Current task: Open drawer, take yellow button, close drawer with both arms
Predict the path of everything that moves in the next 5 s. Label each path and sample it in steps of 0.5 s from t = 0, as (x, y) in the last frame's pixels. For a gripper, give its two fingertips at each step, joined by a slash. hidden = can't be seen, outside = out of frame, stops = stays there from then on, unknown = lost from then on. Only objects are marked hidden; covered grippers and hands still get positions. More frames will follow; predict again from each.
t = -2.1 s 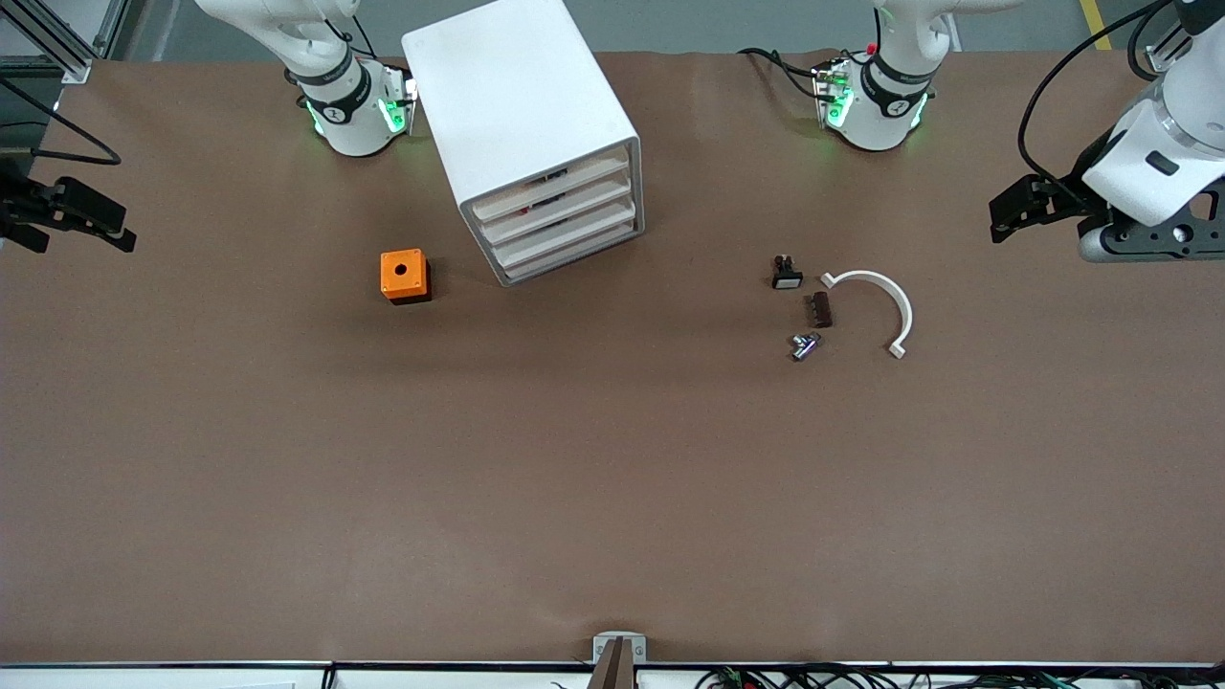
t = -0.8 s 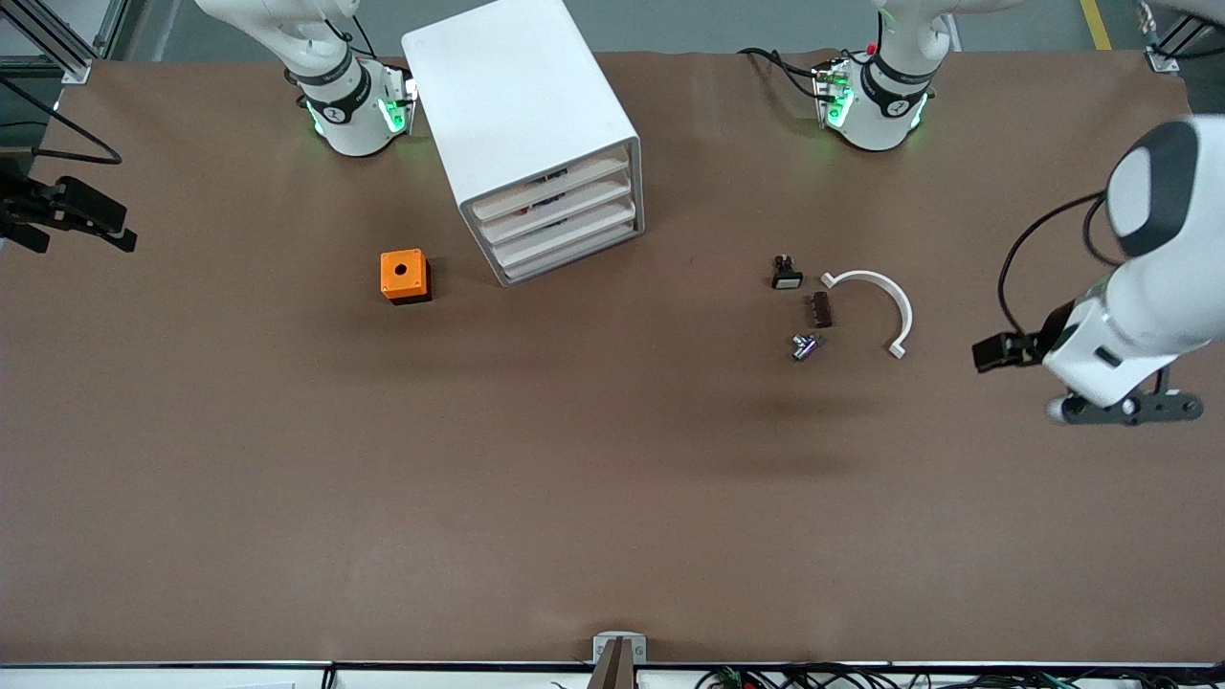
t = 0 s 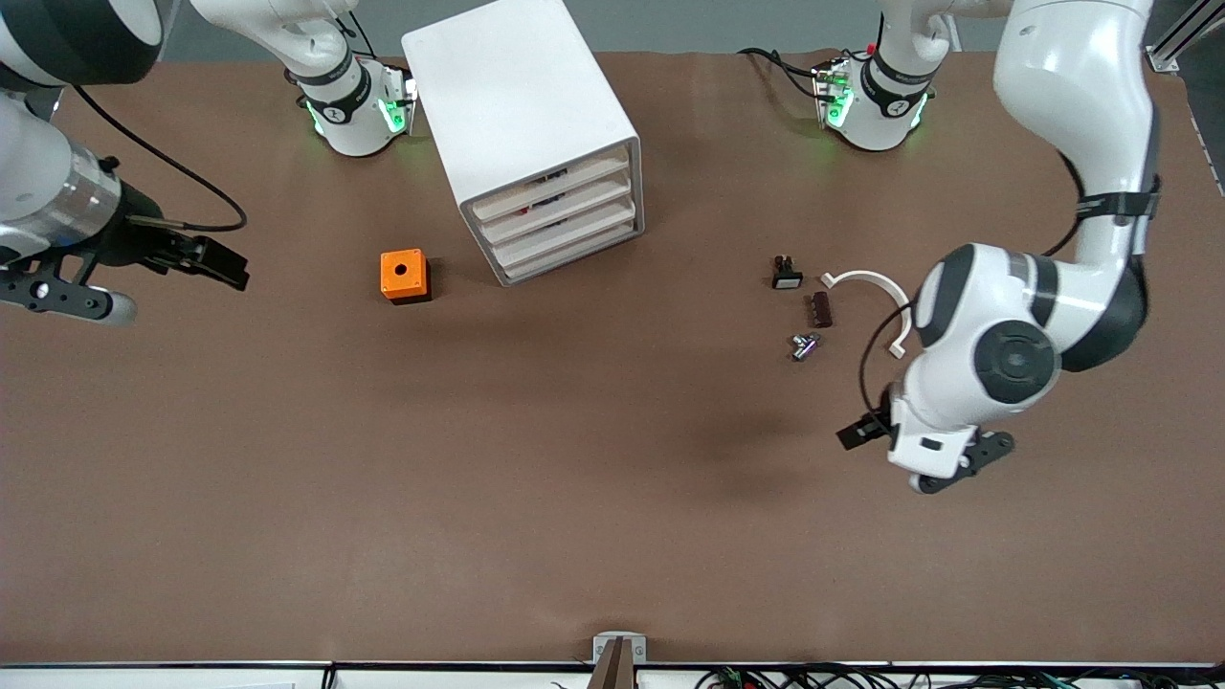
white top drawer: (526, 144) (526, 144) (526, 144) (526, 144) (526, 144) (526, 144) (526, 144) (526, 144) (527, 144) (536, 159) (558, 194)
yellow push button with dark body: (542, 167) (542, 167) (542, 167) (542, 167) (542, 167) (542, 167) (542, 167) (542, 167) (542, 167) (551, 183) (575, 219)
robot's left gripper: (852, 435)/(905, 407) (752, 409)/(781, 361) (690, 383)/(688, 327) (640, 314)/(643, 263) (619, 254)/(615, 209) (619, 229)/(610, 191) (598, 204)/(588, 164) (588, 187)/(583, 159) (584, 174)/(582, 162) (588, 179)/(586, 173) (618, 227)/(617, 222)
robot's right gripper: (171, 267)/(242, 282) (234, 261)/(301, 285) (312, 228)/(373, 262) (337, 236)/(391, 275) (333, 238)/(387, 277) (338, 240)/(396, 275) (344, 238)/(401, 273) (338, 243)/(394, 278) (341, 244)/(397, 279) (351, 242)/(405, 278) (420, 224)/(468, 268)

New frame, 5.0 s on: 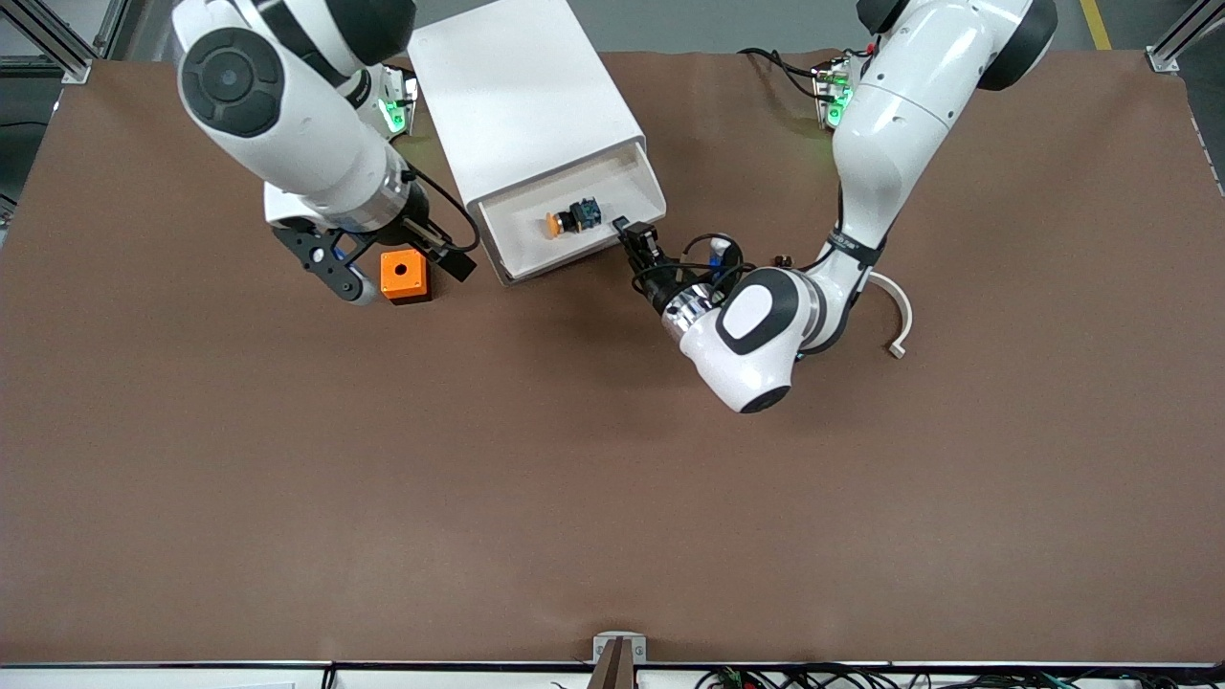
white top drawer: (557, 193) (570, 217) (570, 224) (570, 224) (570, 224) (570, 224) (570, 224) (570, 224) (570, 224) (560, 204) (537, 162)
yellow push button with dark body: (574, 218) (587, 243) (586, 253) (586, 254) (586, 256) (585, 257) (584, 258) (570, 261) (455, 278) (310, 292) (184, 326)
robot's left gripper: (617, 226)/(616, 220) (630, 251)/(629, 245) (650, 281)/(647, 254) (686, 324)/(689, 282) (717, 363)/(730, 311) (706, 397)/(728, 347) (702, 401)/(733, 357) (689, 378)/(735, 345) (656, 332)/(705, 304) (607, 264)/(658, 244) (581, 225)/(630, 204)
robot's right gripper: (417, 225)/(466, 268) (518, 220)/(552, 271) (551, 233)/(580, 284) (557, 236)/(584, 286) (572, 224)/(601, 273) (578, 234)/(601, 272) (582, 245)/(595, 266) (573, 244)/(585, 266) (481, 248)/(501, 267) (305, 273)/(334, 284) (171, 318)/(200, 323)

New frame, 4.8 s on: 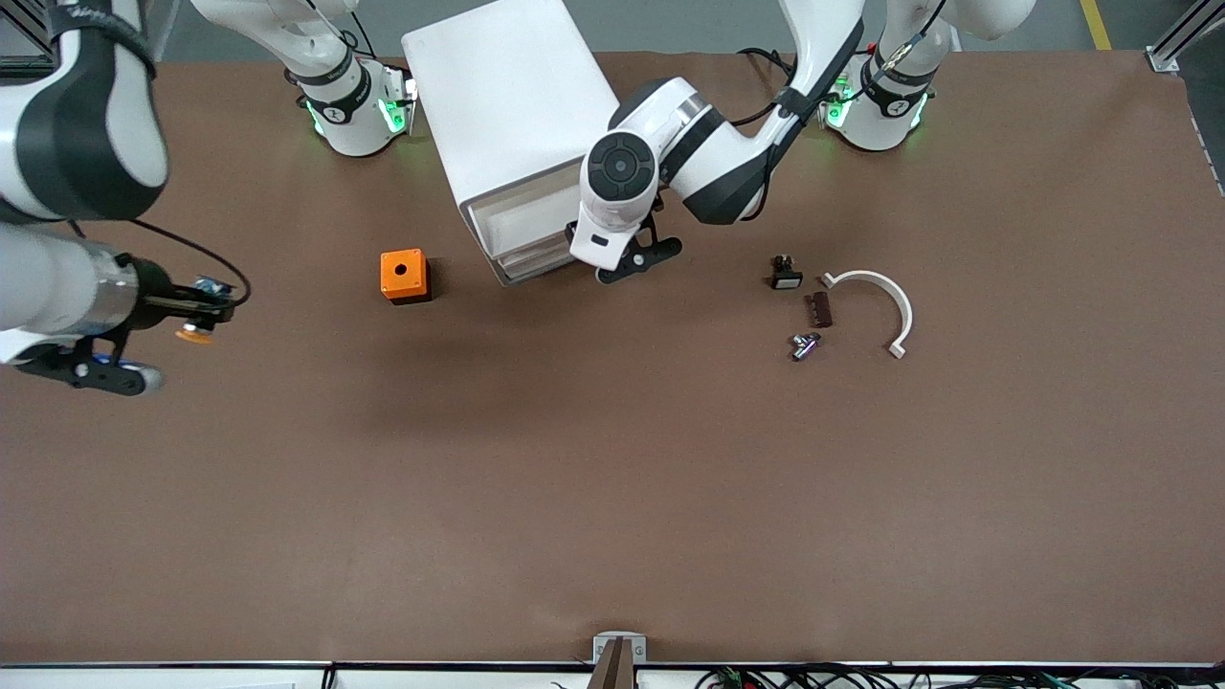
white top drawer: (542, 170) (526, 144) stops
yellow push button with dark body: (203, 312) (144, 356) (165, 390) (183, 415) (193, 424) stops
robot's left gripper: (587, 236)/(636, 215) (569, 205)/(617, 185) (568, 201)/(617, 181) (631, 250)/(684, 224) (764, 236)/(832, 216) (873, 276)/(940, 251) (919, 282)/(987, 256) (972, 263)/(1049, 252) (993, 231)/(1073, 234) (1003, 241)/(1084, 243) (1008, 207)/(1091, 209)
robot's right gripper: (198, 301)/(228, 308) (140, 347)/(168, 351) (152, 393)/(177, 393) (177, 412)/(201, 412) (182, 424)/(205, 423) (189, 427)/(212, 426) (176, 429)/(221, 426) (162, 428)/(216, 425) (157, 390)/(215, 395) (163, 313)/(229, 318) (147, 218)/(218, 224)

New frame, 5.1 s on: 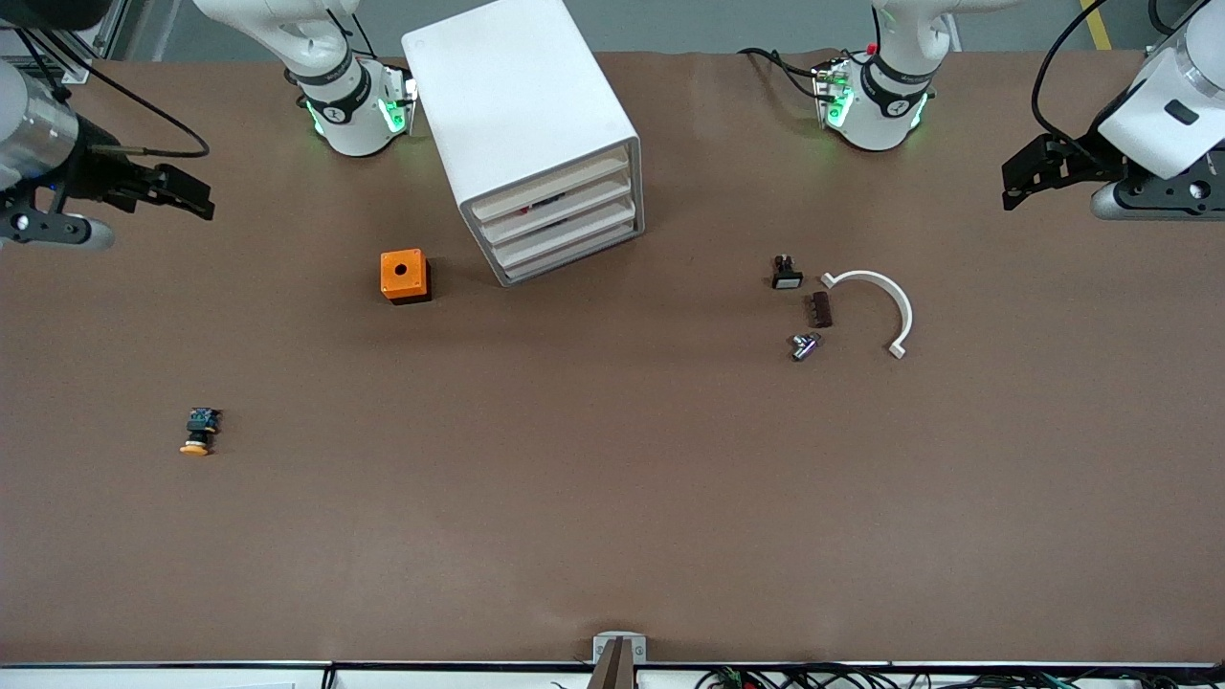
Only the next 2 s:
robot's right gripper: (137, 206)/(209, 212) (91, 195)/(162, 206) (60, 190)/(132, 202) stops

